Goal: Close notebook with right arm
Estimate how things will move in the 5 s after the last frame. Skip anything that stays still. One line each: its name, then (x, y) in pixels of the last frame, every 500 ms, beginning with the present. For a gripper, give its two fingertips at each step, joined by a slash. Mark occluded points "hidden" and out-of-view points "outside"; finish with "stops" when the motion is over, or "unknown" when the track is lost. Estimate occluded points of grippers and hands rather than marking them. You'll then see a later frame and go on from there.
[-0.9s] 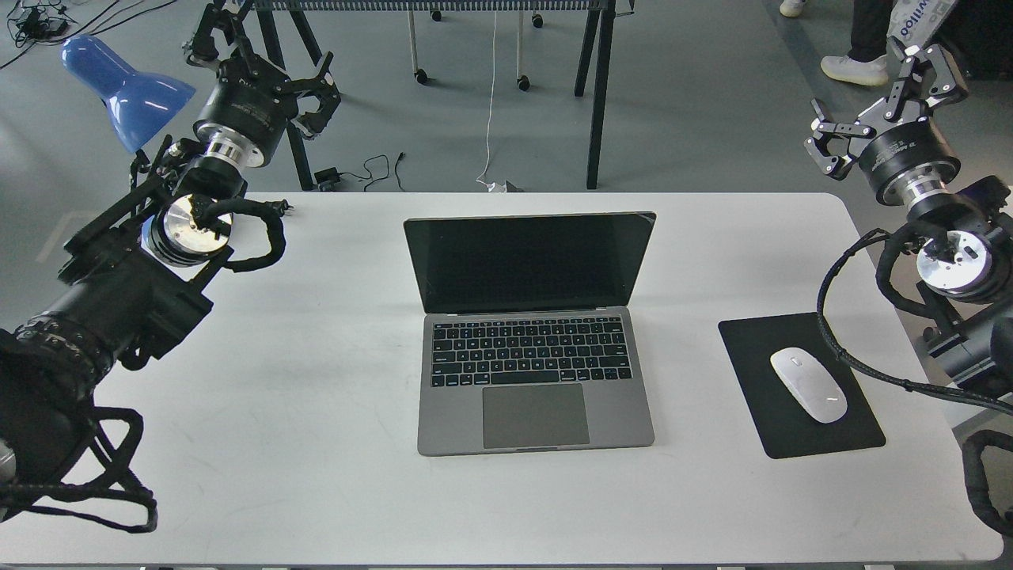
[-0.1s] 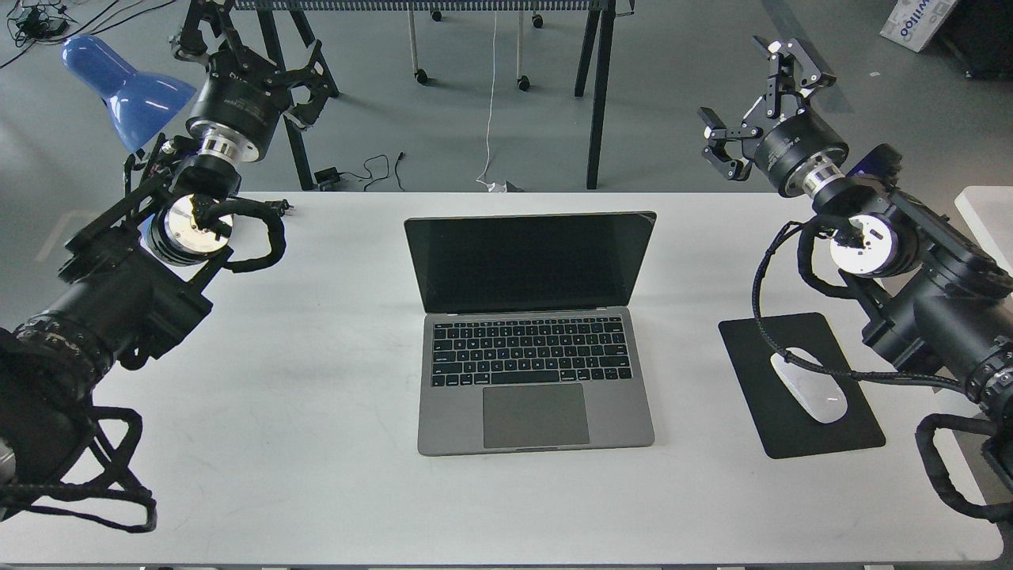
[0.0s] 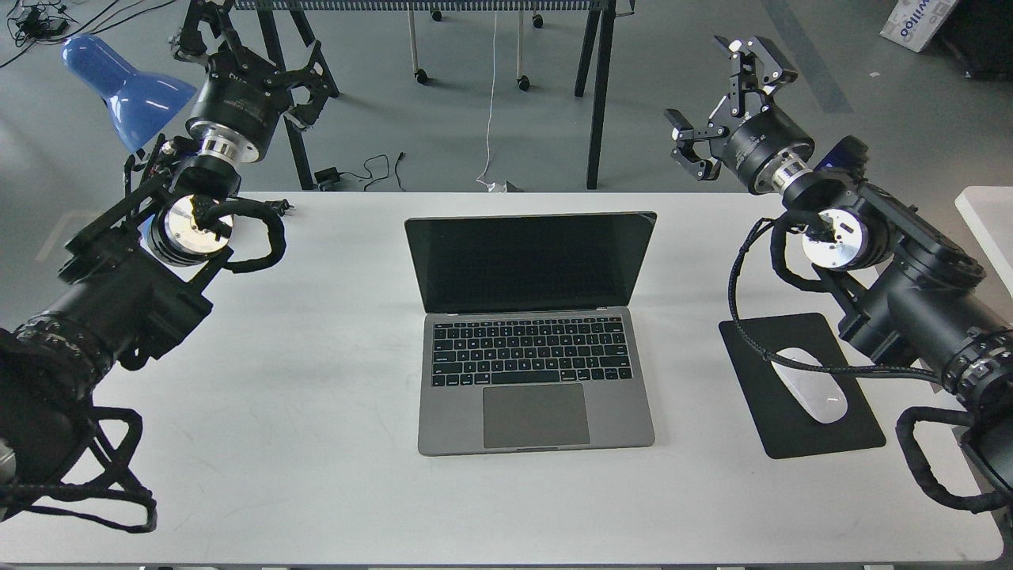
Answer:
grey laptop: (532, 334) (532, 334) (532, 337) (532, 346) (532, 359) (533, 368) (535, 376) stops
robot's right gripper: (709, 40)/(666, 107) (618, 71)/(590, 139) (613, 85)/(587, 151) (575, 125)/(554, 191) (567, 149)/(551, 214) (564, 199)/(552, 264) (564, 255)/(559, 318) (573, 302)/(572, 362) (579, 322)/(582, 379) (606, 247)/(599, 307) (766, 29)/(703, 93)

